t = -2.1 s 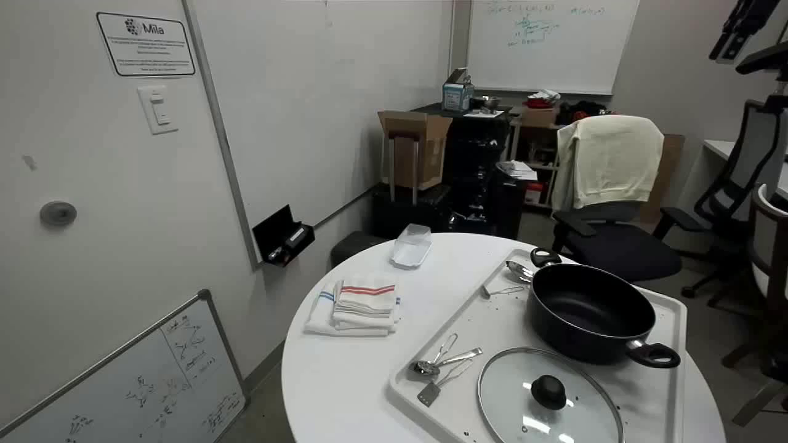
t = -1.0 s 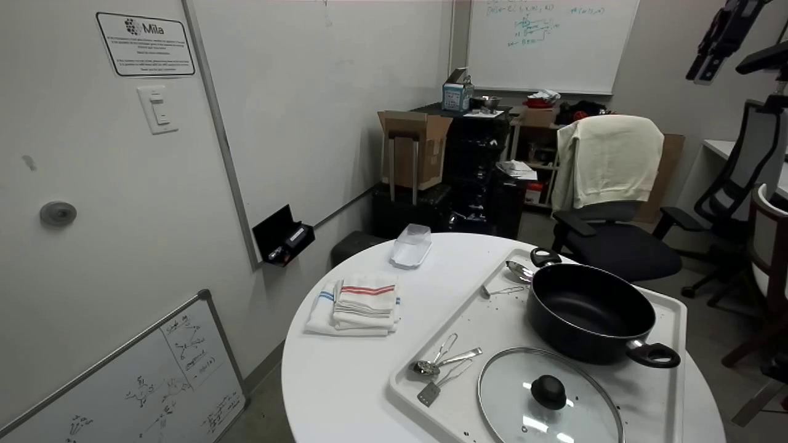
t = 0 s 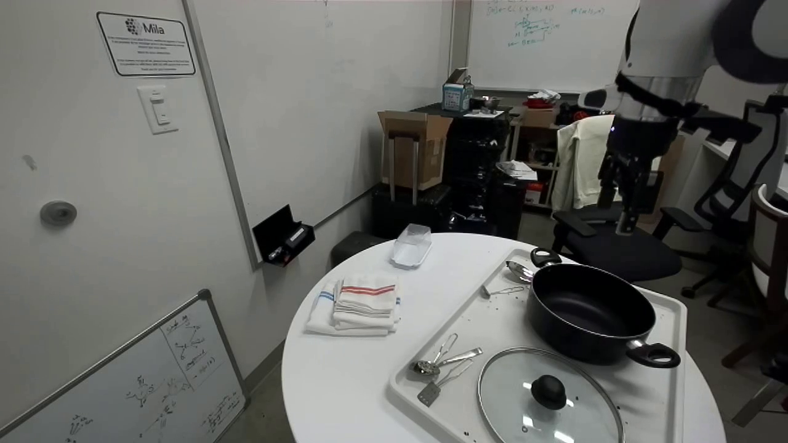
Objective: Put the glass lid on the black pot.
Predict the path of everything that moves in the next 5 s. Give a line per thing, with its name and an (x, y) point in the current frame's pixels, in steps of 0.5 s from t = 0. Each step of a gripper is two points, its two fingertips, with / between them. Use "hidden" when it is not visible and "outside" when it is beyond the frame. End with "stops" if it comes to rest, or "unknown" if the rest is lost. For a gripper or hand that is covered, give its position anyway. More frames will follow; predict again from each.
glass lid with black knob: (549, 405) (549, 405) (549, 405) (549, 405) (549, 405) (548, 404) (544, 400) (544, 398) (551, 387) (558, 376) (568, 356)
gripper: (603, 209)/(621, 233) (582, 272)/(607, 305) (568, 318)/(596, 357) (559, 350)/(589, 395) (550, 361)/(578, 406) (539, 362)/(563, 403) (540, 372)/(553, 395) (539, 371)/(552, 394) (539, 359)/(552, 382) (548, 344)/(564, 368) (563, 319)/(579, 341)

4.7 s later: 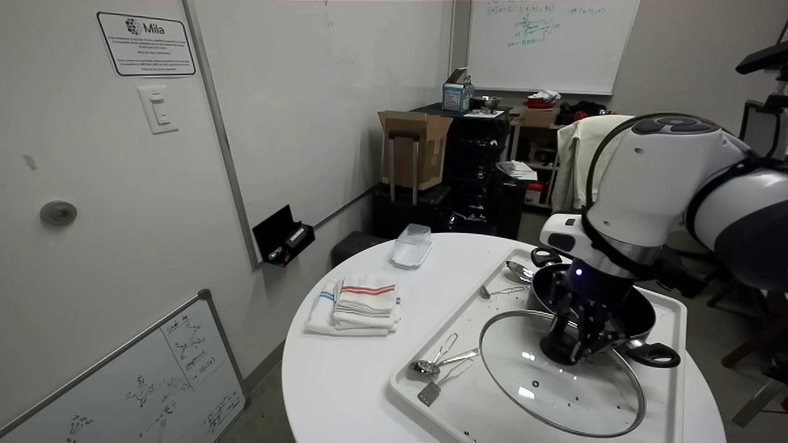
glass lid with black knob: (561, 370) (574, 343) (587, 316) (599, 291) (601, 284) (596, 290) (596, 293) stops
gripper: (555, 335)/(571, 358) (570, 305)/(584, 326) (586, 282)/(595, 299) (600, 265)/(606, 280) (604, 261)/(608, 275) (600, 267)/(603, 281) (599, 270)/(602, 284) stops

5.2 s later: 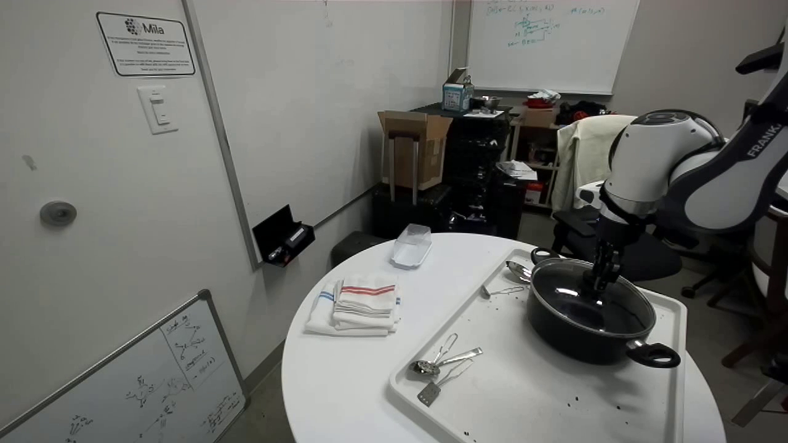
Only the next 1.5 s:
gripper: (596, 275)/(598, 289) (599, 277)/(602, 291) (601, 275)/(604, 292) (599, 257)/(604, 284)

